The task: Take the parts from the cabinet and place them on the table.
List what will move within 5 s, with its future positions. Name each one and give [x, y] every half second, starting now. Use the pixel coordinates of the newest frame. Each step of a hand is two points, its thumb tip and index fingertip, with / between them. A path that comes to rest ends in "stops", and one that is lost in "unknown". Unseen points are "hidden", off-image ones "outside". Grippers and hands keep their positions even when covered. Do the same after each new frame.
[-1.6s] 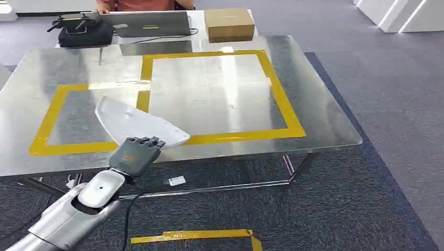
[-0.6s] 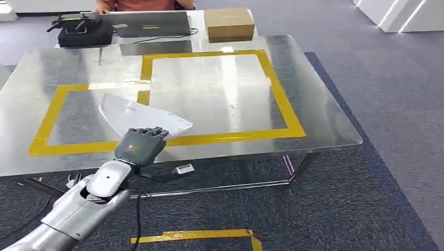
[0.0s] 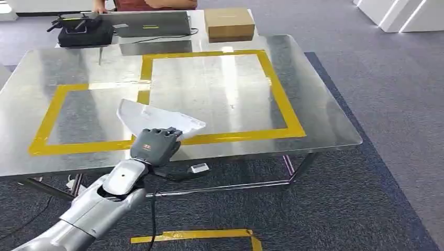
white triangular plastic cover: [155, 123] [157, 122] [160, 122] [118, 130] [68, 141] [64, 143] [65, 142] [63, 141] [62, 140] [73, 139] [87, 132]
left robot hand: [180, 142]/[181, 132] [182, 141]/[184, 131] [185, 139]/[187, 129] [146, 145]/[147, 136] [101, 153]/[103, 144] [103, 156]/[98, 139] [116, 161]/[99, 132] [122, 160]/[100, 131] [131, 158]/[110, 126] [158, 161]/[143, 124] [171, 170]/[159, 133]

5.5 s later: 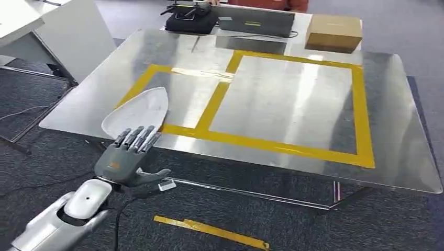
white triangular plastic cover: [138, 117] [161, 116] [202, 113] [225, 116] [265, 122] [284, 127] [325, 139] [359, 153] [401, 174] [424, 204] hidden
left robot hand: [170, 171]/[160, 134] [161, 176]/[149, 140] [152, 181]/[141, 144] [155, 183]/[143, 145] [159, 181]/[149, 144] [162, 182]/[152, 144] [164, 180]/[153, 143] [168, 181]/[159, 144] [168, 181]/[158, 144] [170, 182]/[161, 145] [171, 182]/[162, 146]

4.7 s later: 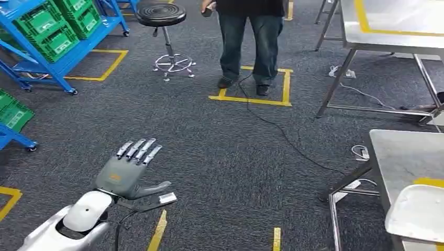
left robot hand: [171, 182]/[162, 146] [172, 182]/[162, 146] [172, 182]/[162, 146] [173, 183]/[163, 147] [174, 184]/[164, 147] [175, 185]/[166, 148] [177, 186]/[167, 149] [176, 186]/[167, 149] stops

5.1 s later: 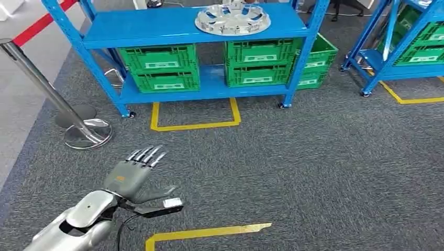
left robot hand: [177, 187]/[167, 153] [174, 187]/[163, 154] [171, 187]/[160, 155] [169, 187]/[157, 155] [168, 186]/[155, 154] [167, 186]/[154, 154] [167, 185]/[153, 153] [168, 185]/[155, 153] [164, 185]/[151, 153] [169, 187]/[155, 154] [168, 187]/[154, 155]

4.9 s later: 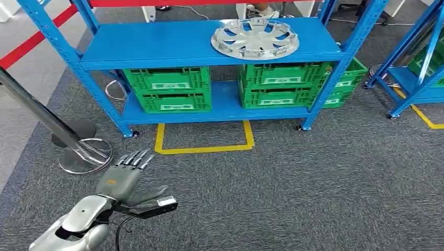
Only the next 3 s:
left robot hand: [168, 187]/[154, 155] [167, 187]/[154, 155] [167, 187]/[154, 157] [166, 185]/[154, 157] [167, 184]/[154, 156] [166, 189]/[150, 159] [151, 202]/[134, 184]

